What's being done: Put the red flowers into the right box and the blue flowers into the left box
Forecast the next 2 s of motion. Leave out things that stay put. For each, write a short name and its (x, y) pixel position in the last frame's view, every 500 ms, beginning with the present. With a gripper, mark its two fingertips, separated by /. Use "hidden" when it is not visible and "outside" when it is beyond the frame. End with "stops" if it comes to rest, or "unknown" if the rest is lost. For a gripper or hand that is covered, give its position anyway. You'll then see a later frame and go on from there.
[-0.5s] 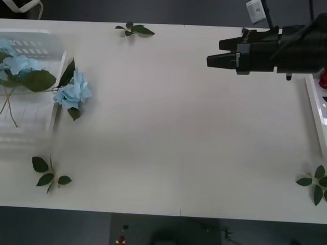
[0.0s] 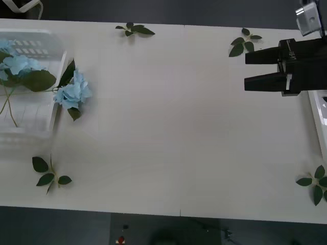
robot's left gripper: outside outside outside (72, 93)/(67, 71) (106, 97)/(107, 75)
robot's right gripper: (243, 80)/(244, 58) (263, 96)/(257, 77) stops

